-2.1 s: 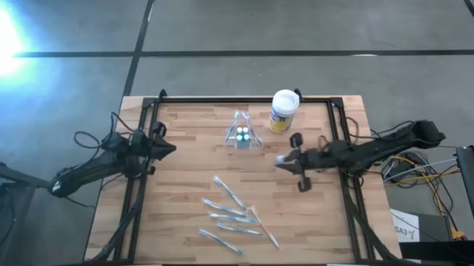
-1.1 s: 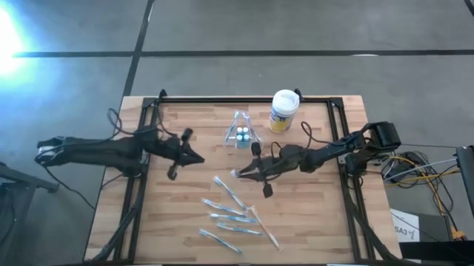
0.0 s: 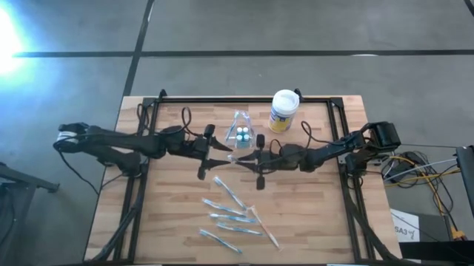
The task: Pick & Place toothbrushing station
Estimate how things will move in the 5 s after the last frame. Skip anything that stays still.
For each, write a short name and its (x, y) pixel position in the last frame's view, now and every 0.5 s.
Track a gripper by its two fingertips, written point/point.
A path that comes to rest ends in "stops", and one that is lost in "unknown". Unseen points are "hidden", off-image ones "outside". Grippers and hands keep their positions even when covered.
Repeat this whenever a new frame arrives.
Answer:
wrapped blue toothbrush: (233, 160) (233, 160) (234, 160) (230, 159) (207, 158) (184, 157) (174, 155) (177, 155) (178, 154) (173, 144) (180, 129)
robot's left gripper: (231, 149)/(229, 160) (236, 149)/(235, 160) (238, 154)/(237, 158) (237, 158)/(236, 159) (215, 157)/(214, 158) (187, 157)/(186, 158) (177, 155)/(176, 156) (182, 156)/(182, 157) (180, 155)/(180, 156) (180, 145)/(180, 146) (184, 129)/(184, 130)
robot's right gripper: (236, 161)/(236, 160) (236, 161)/(236, 160) (236, 161)/(236, 160) (236, 162)/(236, 158) (246, 164)/(247, 154) (275, 161)/(275, 160) (290, 158)/(290, 158) (293, 156)/(293, 156) (299, 154)/(299, 154) (301, 155)/(301, 155) (303, 153)/(303, 153)

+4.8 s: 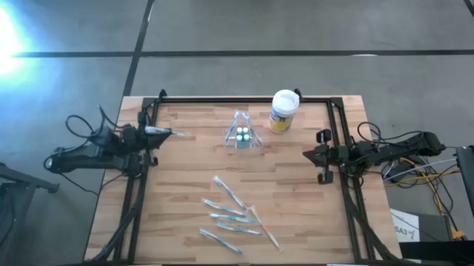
wrapped blue toothbrush: (166, 132) (202, 124) (220, 123) (227, 127) (229, 130) (231, 131) (232, 129) stops
robot's left gripper: (175, 132)/(175, 133) (206, 121)/(206, 123) (223, 121)/(223, 122) (230, 125)/(231, 126) (232, 127)/(233, 128) (233, 129)/(233, 129) (232, 128)/(233, 131) (232, 127)/(234, 133) (232, 127)/(233, 134) (202, 130)/(202, 134) (179, 136)/(179, 136)

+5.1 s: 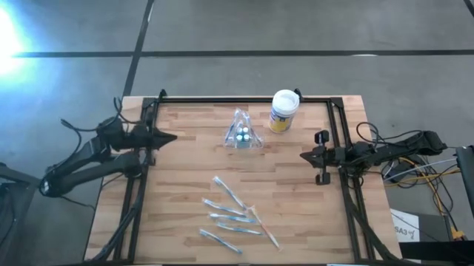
robot's left gripper: (179, 137)/(179, 137) (182, 147)/(182, 147) (184, 155)/(184, 155) stops
robot's right gripper: (300, 155)/(300, 155) (300, 153)/(300, 153) (299, 152)/(299, 152) (299, 151)/(299, 151) (284, 155)/(284, 155) (276, 168)/(276, 168) (263, 201)/(263, 201) (262, 224)/(264, 219) (260, 226)/(265, 216) (260, 225)/(264, 216) (264, 219)/(264, 218)

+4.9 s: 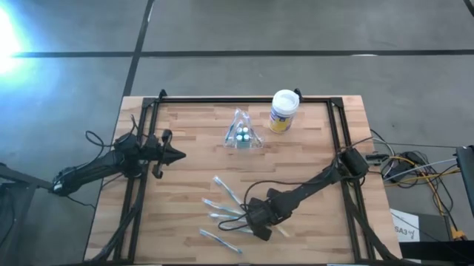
wrapped orange toothbrush: (269, 221) (268, 212) (272, 193) (285, 176) (299, 167) (299, 168) (287, 156) (272, 141) (259, 129) (256, 129) (255, 130)
robot's left gripper: (186, 156)/(186, 157) (186, 156)/(186, 157) (186, 156)/(186, 157) (186, 156)/(186, 156) (187, 151)/(187, 152) (186, 150)/(186, 150) (187, 146)/(187, 147) stops
robot's right gripper: (263, 220)/(264, 218) (262, 213)/(262, 213) (263, 191)/(263, 190) (288, 171)/(288, 170) (298, 168)/(298, 168) (299, 170)/(299, 170) (297, 162)/(297, 162) (270, 135)/(270, 135) (257, 124)/(257, 124) (255, 125)/(255, 125) (255, 128)/(255, 128)

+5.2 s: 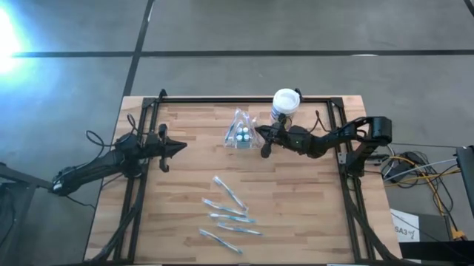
robot's right gripper: (255, 128)/(255, 128) (255, 128)/(255, 128) (254, 131)/(256, 129) (258, 128)/(260, 122) (288, 134)/(288, 131) (310, 139)/(310, 139) (310, 146)/(310, 145) (304, 149)/(304, 149) (302, 147)/(302, 147) (291, 141)/(291, 141) (263, 153)/(263, 153)

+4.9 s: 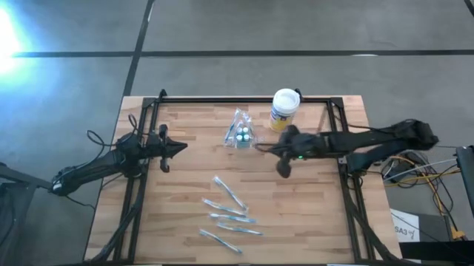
wrapped blue toothbrush: (230, 193) (230, 193) (230, 193) (230, 193) (231, 192) (231, 192) (221, 191) (229, 178) (237, 177) (228, 164) (211, 155)
robot's left gripper: (187, 146)/(187, 147) (187, 146)/(187, 147) (187, 146)/(187, 147) (187, 146)/(187, 147) (187, 146)/(187, 147) (187, 146)/(187, 147) (187, 146)/(187, 147) (188, 147)/(188, 148) (187, 146)/(187, 147) (192, 148)/(191, 154) (198, 143)/(196, 155)
robot's right gripper: (268, 151)/(268, 151) (242, 169)/(244, 167) (230, 193)/(233, 184) (228, 196)/(232, 186) (231, 197)/(234, 188) (231, 193)/(231, 193) (222, 192)/(222, 191) (231, 178)/(231, 177) (237, 178)/(237, 177) (230, 165)/(230, 164) (210, 156)/(210, 156)

